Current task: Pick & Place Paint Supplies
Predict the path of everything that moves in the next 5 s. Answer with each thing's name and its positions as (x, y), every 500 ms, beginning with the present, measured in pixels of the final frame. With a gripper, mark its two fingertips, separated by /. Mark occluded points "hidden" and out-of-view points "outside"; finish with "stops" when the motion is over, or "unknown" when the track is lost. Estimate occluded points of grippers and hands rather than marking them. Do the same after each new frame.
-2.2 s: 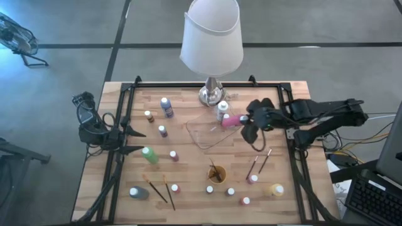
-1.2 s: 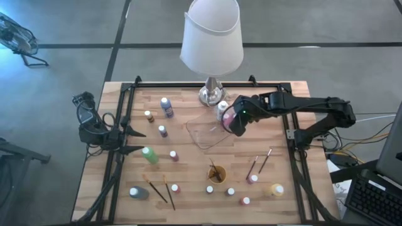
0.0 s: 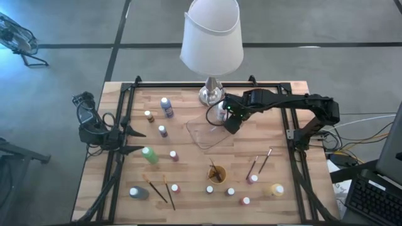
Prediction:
robot's right gripper: (233, 121)/(236, 117) (233, 121)/(237, 116) (234, 118)/(240, 112) (240, 113)/(245, 109) (252, 124)/(254, 122) (262, 137)/(263, 136) (272, 143)/(278, 141) (270, 150)/(277, 149) (271, 151)/(275, 151) (264, 153)/(267, 153) (262, 152)/(267, 153)

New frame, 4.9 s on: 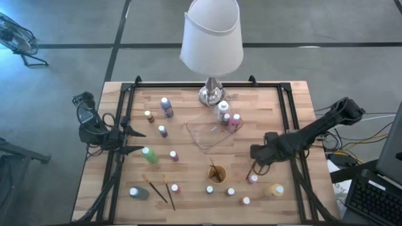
thin paintbrush: (265, 161) hidden hidden hidden hidden hidden hidden hidden hidden hidden (246, 115)
robot's right gripper: (262, 153)/(268, 154) (265, 154)/(271, 155) (267, 150)/(271, 151) (267, 150)/(271, 150) (270, 148)/(272, 148) (271, 148)/(271, 148) (272, 145)/(272, 145) (268, 140)/(268, 140) (260, 124)/(260, 124) (247, 115)/(247, 115) (245, 113)/(245, 113)

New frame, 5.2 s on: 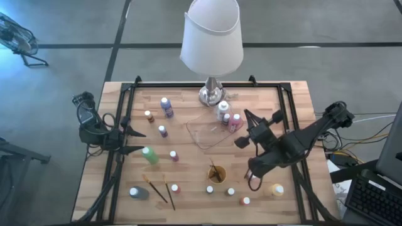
thin paintbrush: (246, 115) (232, 101) (212, 112) (203, 122) (207, 150) (219, 160) (218, 165) (214, 170) (212, 173) stops
robot's right gripper: (245, 110)/(246, 110) (234, 99)/(234, 99) (207, 111)/(207, 110) (202, 121)/(202, 121) (205, 150)/(205, 150) (220, 160)/(220, 160) (220, 165)/(220, 165) (212, 171)/(212, 171) (209, 174)/(208, 173) (207, 175)/(207, 175) (209, 171)/(209, 171)

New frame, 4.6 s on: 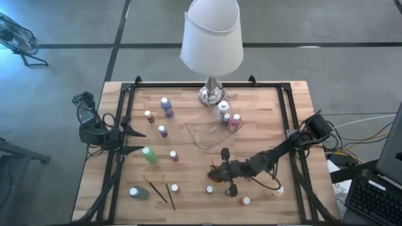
robot's right gripper: (207, 175)/(207, 175) (210, 171)/(210, 171) (211, 171)/(211, 170) (212, 174)/(211, 167) (216, 171)/(215, 160) (229, 163)/(230, 155) (233, 171)/(234, 164) (228, 179)/(229, 171) (225, 181)/(225, 174) (221, 180)/(222, 172) (219, 180)/(219, 172)

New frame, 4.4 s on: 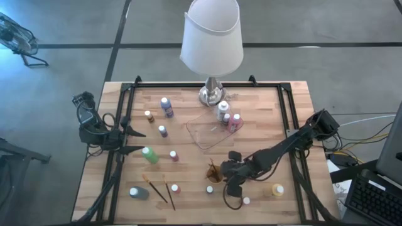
robot's right gripper: (222, 181)/(223, 173) (219, 180)/(219, 173) (217, 177)/(218, 169) (219, 179)/(219, 171) (226, 174)/(227, 168) (231, 190)/(232, 185) (215, 204)/(217, 201) (210, 193)/(213, 191) (210, 191)/(217, 187) stops

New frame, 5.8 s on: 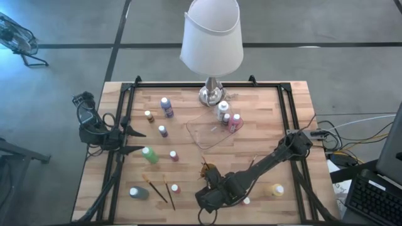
small dark paint bottle: hidden hidden hidden hidden (195, 188) (201, 156) (203, 134) hidden hidden hidden hidden
robot's right gripper: (206, 191)/(213, 187) (207, 190)/(212, 188) (208, 193)/(212, 191) (202, 200)/(206, 197) (194, 193)/(197, 189) (201, 160)/(205, 155) (208, 128)/(211, 124) (211, 121)/(214, 116) (215, 124)/(217, 120) (212, 125)/(215, 121) (213, 121)/(216, 117)

